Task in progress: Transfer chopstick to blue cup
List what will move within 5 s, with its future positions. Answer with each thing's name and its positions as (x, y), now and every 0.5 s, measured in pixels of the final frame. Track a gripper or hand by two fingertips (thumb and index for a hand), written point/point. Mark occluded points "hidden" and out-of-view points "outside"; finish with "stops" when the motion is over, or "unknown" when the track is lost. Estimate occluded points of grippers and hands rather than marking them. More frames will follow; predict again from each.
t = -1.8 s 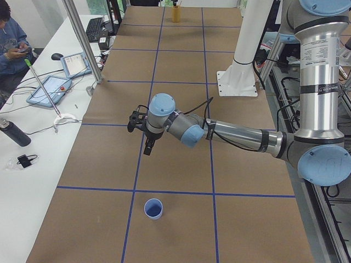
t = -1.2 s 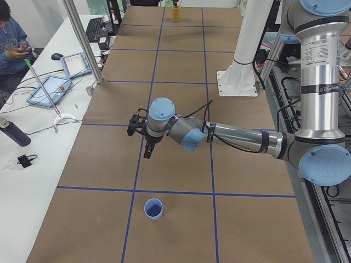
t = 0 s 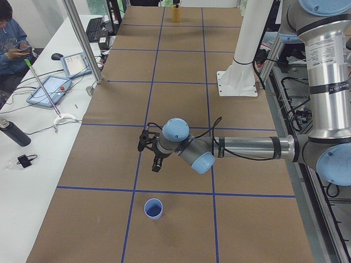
blue cup: (154, 209) (154, 209) (154, 209) hidden hidden hidden hidden (154, 209) (154, 209) (154, 209) (155, 168)
robot's left gripper: (154, 167)/(159, 150) (149, 162)/(154, 145) (151, 173)/(156, 156) (144, 210)/(152, 191) (148, 228)/(155, 207) (148, 229)/(155, 208) (147, 230)/(152, 209) (150, 224)/(154, 204) (151, 225)/(155, 205) (153, 214)/(154, 209) (144, 170)/(144, 169)

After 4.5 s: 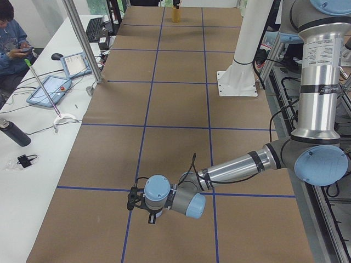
blue cup: (154, 209) (155, 165) (156, 122) (157, 78) (158, 76) (160, 74) stops
hand on the left: (21, 50)/(28, 54) (22, 50)/(28, 54) (22, 49)/(29, 53) (22, 49)/(29, 53) (22, 49)/(29, 53) (22, 48)/(29, 53) (23, 48)/(29, 53) (24, 47)/(30, 54) (25, 48)/(33, 53) (26, 48)/(35, 52) (25, 46)/(33, 50)
robot's left gripper: (154, 212)/(154, 209) (143, 165)/(143, 165) (145, 106)/(145, 106) (157, 81)/(157, 81) (159, 74)/(159, 73) (160, 75)/(160, 75) (162, 77)/(162, 77) (162, 79)/(161, 74) (165, 80)/(164, 70) (166, 90)/(165, 79) (165, 95)/(165, 84)
robot's right gripper: (178, 10)/(175, 7) (176, 10)/(174, 7) (176, 9)/(173, 7) (175, 10)/(173, 7) (175, 10)/(173, 7) (175, 10)/(173, 7) (175, 10)/(173, 7) (175, 10)/(173, 7) (175, 10)/(172, 7) (174, 3)/(173, 1) (179, 3)/outside

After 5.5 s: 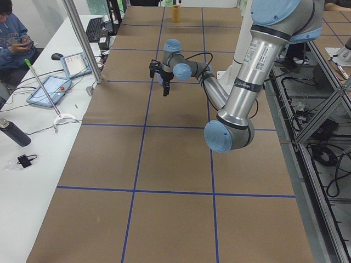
green-handled reacher tool: (48, 96) (48, 96) (48, 96) (48, 96) (48, 96) (48, 96) (48, 96) (48, 96) (48, 96) (48, 96) (34, 77)
smartphone: (26, 44) (28, 44) (28, 44) (29, 44) (29, 44) (30, 44) (30, 44) (34, 42) (38, 41) (42, 39) (49, 37)
hand on the left: (23, 44)/(29, 49) (24, 44)/(31, 49) (25, 43)/(31, 49) (25, 43)/(32, 49) (26, 44)/(33, 48) (26, 44)/(34, 48) (26, 43)/(36, 47) (27, 47)/(35, 51) (29, 53)/(34, 56) (31, 60)/(32, 62) (21, 56)/(23, 59)
hand on the right: (24, 41)/(31, 44) (25, 41)/(32, 44) (26, 41)/(33, 44) (27, 41)/(33, 43) (27, 41)/(34, 44) (27, 42)/(34, 44) (28, 41)/(35, 43) (31, 40)/(38, 43) (35, 39)/(41, 42) (39, 38)/(45, 41) (47, 36)/(52, 39)

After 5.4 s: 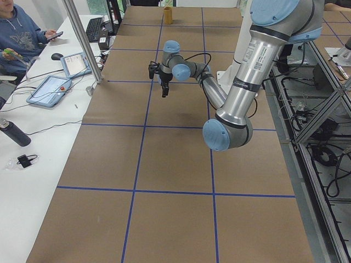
pink chopstick: hidden hidden (155, 3) (154, 19) (153, 36) hidden hidden hidden hidden hidden (167, 70)
green-handled reacher tool: (23, 62) (38, 82) (45, 93) (47, 95) stops
smartphone: (54, 36) (52, 38) (45, 38) stops
hand on the left: (13, 53)/(15, 56) (22, 56)/(25, 59) (26, 55)/(29, 56) (33, 47)/(38, 50) (40, 39)/(47, 45) (39, 39)/(47, 44) stops
hand on the right: (53, 34)/(58, 38) (51, 34)/(56, 40) (44, 35)/(49, 39) (41, 37)/(47, 40) stops
robot's left gripper: (164, 97)/(163, 87) (163, 97)/(162, 86) (163, 96)/(162, 86) (162, 96)/(161, 86) (160, 98)/(159, 87) (159, 98)/(159, 87) (159, 99)/(159, 89) (159, 99)/(159, 88) (159, 99)/(159, 88) (154, 100)/(155, 90) (144, 114)/(147, 101)
robot's right gripper: outside outside outside (155, 1)/(155, 1) (158, 25)/(159, 25) (164, 37)/(165, 37) (166, 41)/(167, 41) (165, 44)/(166, 43) (161, 43)/(166, 41) (154, 29)/(161, 27) (154, 15)/(158, 12)

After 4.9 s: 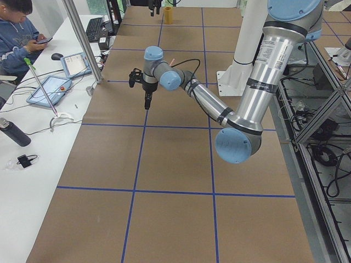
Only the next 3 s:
robot's left gripper: (146, 112)/(148, 100) (138, 133)/(143, 119) (137, 139)/(142, 124) (137, 138)/(143, 123) stops
robot's right gripper: (153, 16)/(158, 14) (160, 8)/(161, 4) (165, 7)/(165, 3) stops

